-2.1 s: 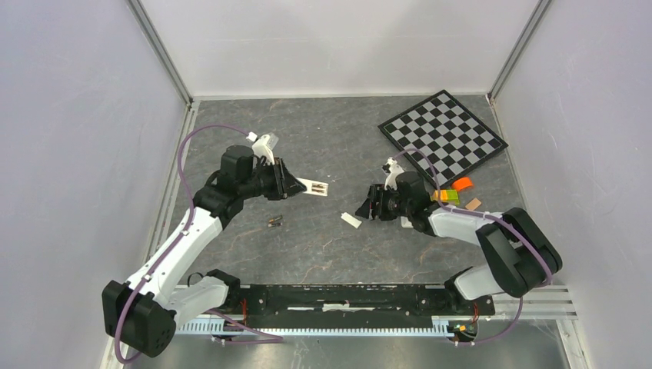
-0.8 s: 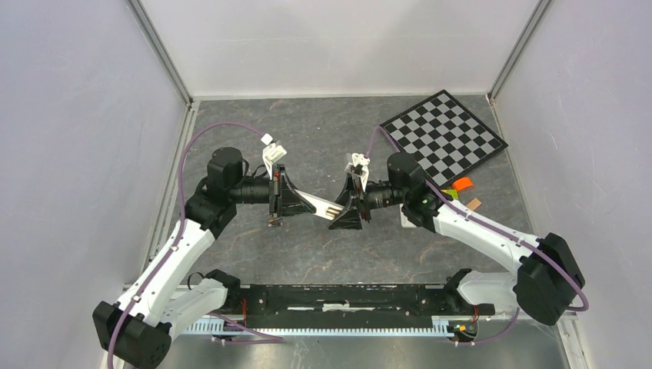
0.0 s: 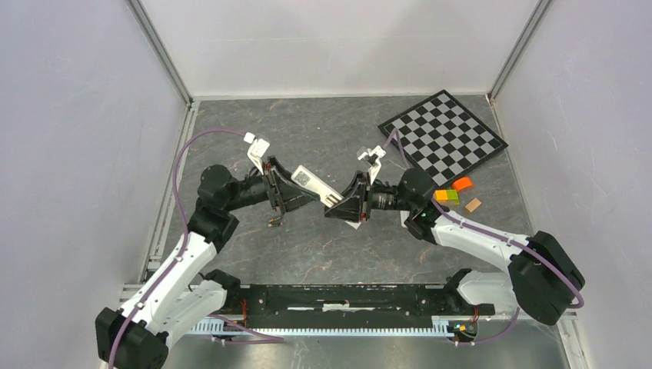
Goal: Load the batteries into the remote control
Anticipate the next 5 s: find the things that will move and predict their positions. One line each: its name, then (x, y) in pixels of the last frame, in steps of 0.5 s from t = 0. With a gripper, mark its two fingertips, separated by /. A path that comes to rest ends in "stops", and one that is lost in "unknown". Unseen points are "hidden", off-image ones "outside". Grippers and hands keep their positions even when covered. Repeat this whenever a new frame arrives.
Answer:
white remote control: (318, 188) (316, 177) (311, 176) (309, 175) (275, 179) (240, 182) (224, 183) (224, 183) (222, 183) (221, 182) (235, 181)
robot's left gripper: (315, 185)/(319, 195) (312, 167)/(314, 171) (314, 167)/(315, 168) (315, 169)/(317, 169) (257, 169)/(262, 167) (222, 175)/(228, 173) (221, 175)/(227, 173) (220, 175)/(226, 172) (217, 174)/(223, 172) (217, 173)/(222, 171) (238, 170)/(244, 169)
robot's right gripper: (324, 213)/(324, 209) (317, 202)/(317, 200) (311, 203)/(311, 201) (308, 205)/(309, 199) (309, 203)/(316, 197) (272, 220)/(279, 214) (268, 223)/(275, 216) (271, 227)/(278, 220) (270, 228)/(274, 223) (290, 231)/(290, 231) (331, 237)/(332, 236)

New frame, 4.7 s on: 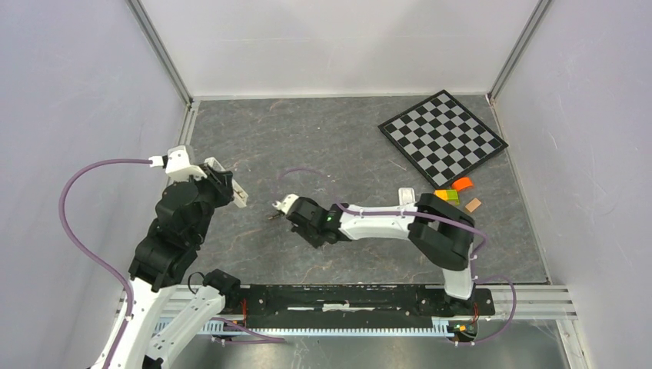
white remote control: (226, 182) (243, 179) (250, 180) (285, 188) (307, 192) (309, 190) (311, 188) (312, 187) (311, 185) (309, 179) (308, 177)
robot's left gripper: (224, 173)/(230, 171) (242, 170)/(248, 169) (250, 171)/(255, 170) (288, 185)/(292, 184) (316, 179)/(318, 179) (318, 176)/(319, 177) (319, 178)/(320, 178) (319, 178)/(321, 178) (318, 175)/(319, 175) (315, 168)/(316, 168) (315, 166)/(315, 166)
robot's right gripper: (313, 236)/(313, 236) (331, 239)/(335, 235) (331, 237)/(332, 237) (344, 215)/(344, 215) (334, 189)/(335, 188) (322, 195)/(322, 194) (318, 199)/(320, 197) (318, 201)/(321, 197) (315, 205)/(327, 190) (326, 193)/(342, 188) (313, 191)/(323, 193)

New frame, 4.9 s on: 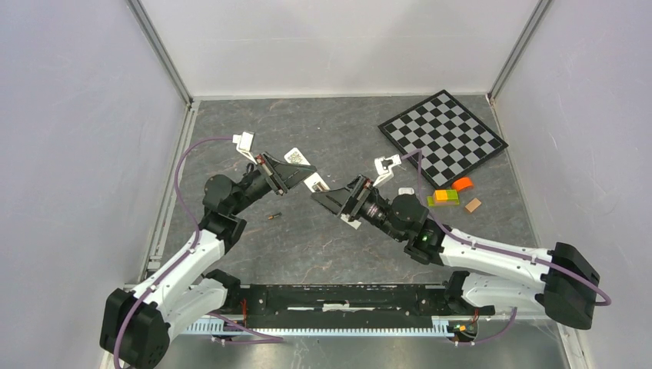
white remote control: (308, 177) (308, 177) (308, 177) (305, 178) (279, 179) (235, 184) (219, 188) (219, 189) (221, 189) (227, 189) (234, 190)
small dark battery: (320, 190) hidden hidden hidden (293, 191) (250, 194) (235, 197) (235, 197) (237, 198) (243, 198) (248, 199)
robot's left gripper: (315, 166)/(315, 166) (315, 166)/(315, 167) (315, 166)/(315, 167) (315, 167)/(316, 167) (277, 163)/(281, 162) (225, 175)/(229, 172) (215, 178)/(220, 176) (215, 179)/(220, 176) (217, 178)/(222, 176) (224, 178)/(229, 175) (231, 179)/(236, 177)
robot's right gripper: (313, 193)/(324, 195) (310, 185)/(316, 189) (311, 186)/(313, 187) (317, 183)/(322, 185) (320, 179)/(337, 176) (275, 203)/(291, 197) (263, 215)/(267, 213) (261, 211)/(265, 210) (270, 217)/(274, 215) (280, 225)/(293, 217) (290, 234)/(310, 226)

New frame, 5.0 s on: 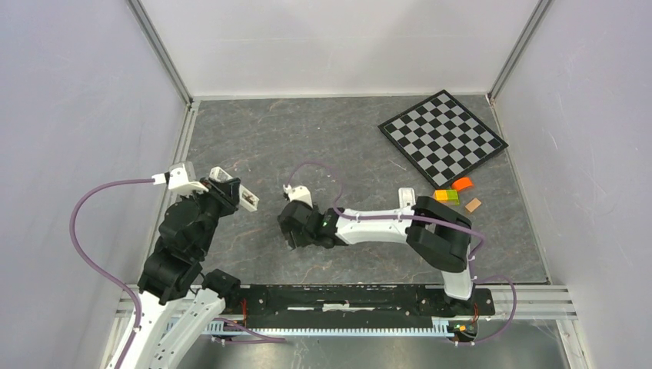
white remote control: (234, 190) (230, 193) (217, 198) (226, 198) (245, 198) (282, 202) (286, 200) (293, 214) (298, 217) (303, 214) (306, 209)
small dark battery: (249, 199) (246, 203) (233, 205) (240, 207) (258, 210) (291, 217) (294, 214) (301, 229) (306, 232) (311, 227) (315, 221)
robot's left gripper: (231, 179)/(236, 178) (227, 183)/(232, 181) (213, 188)/(218, 186) (210, 189)/(215, 187) (248, 188)/(253, 188) (298, 195)/(301, 197) (287, 187)/(290, 188) (293, 207)/(296, 207) (300, 209)/(303, 209) (304, 207)/(307, 207) (309, 200)/(311, 199)
robot's right gripper: (289, 239)/(309, 231) (283, 236)/(302, 233) (280, 226)/(292, 224) (291, 225)/(294, 225) (338, 231)/(338, 231) (345, 236)/(349, 233) (342, 236)/(345, 235) (347, 240)/(351, 238) (346, 239)/(348, 237) (355, 233)/(355, 233) (337, 218)/(338, 217)

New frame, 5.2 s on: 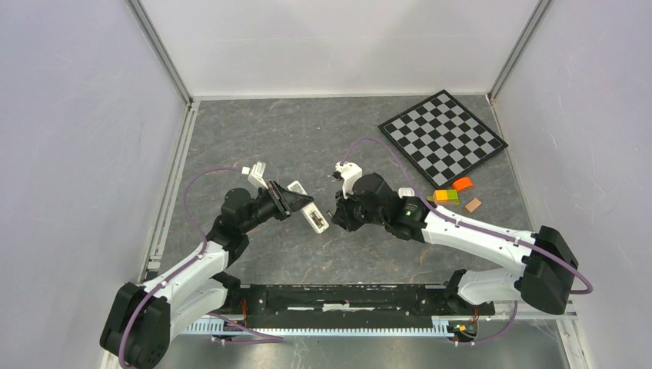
white remote control: (308, 207) (308, 208) (309, 208) (310, 208) (311, 207) (311, 202) (310, 189) (309, 185) stops
small dark battery: (317, 219) (317, 220) (318, 220) (319, 221) (320, 220) (321, 215) (321, 201) stops
small dark battery: (330, 216) (326, 218) (323, 220) (323, 220) (324, 218) (325, 214) (324, 199) (324, 194) (323, 194) (322, 194) hidden
robot's left gripper: (310, 199)/(312, 198) (311, 198)/(312, 197) (312, 200)/(314, 198) (313, 200)/(315, 199) (313, 200)/(314, 198) (313, 196)/(315, 194) (313, 179)/(312, 176) stops
robot's right gripper: (333, 219)/(334, 218) (328, 222)/(329, 221) (325, 223)/(328, 221) (324, 220)/(325, 220) (320, 215)/(321, 214) (322, 207)/(337, 199) (325, 204)/(338, 200) (325, 196)/(332, 194) (321, 194)/(326, 194) (320, 191)/(328, 191) (318, 186)/(323, 186)

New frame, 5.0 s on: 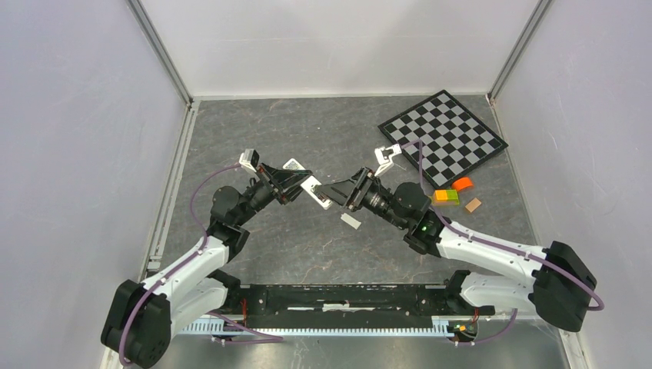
white remote control: (308, 183) (308, 184) (312, 191) (317, 202) (319, 207) stops
small dark battery: (320, 196) (320, 197) (322, 206) (323, 215) (325, 218) (326, 219) (321, 221) stops
small dark battery: hidden hidden (325, 204) (326, 214) (328, 217) (328, 218) (323, 220) stops
robot's left gripper: (313, 175)/(312, 172) (312, 175)/(311, 172) (314, 182)/(315, 181) (318, 194)/(321, 193) (321, 204)/(324, 203) (312, 206)/(321, 199) (288, 212)/(306, 200) (285, 204)/(306, 194) (283, 201)/(305, 193) (291, 201)/(310, 194) (309, 209)/(323, 202)
robot's right gripper: (318, 186)/(323, 186) (316, 187)/(318, 188) (325, 189)/(338, 184) (347, 210)/(366, 200) (350, 221)/(369, 210) (354, 224)/(369, 215) (353, 224)/(367, 213) (357, 229)/(365, 219) (356, 226)/(360, 221) stops

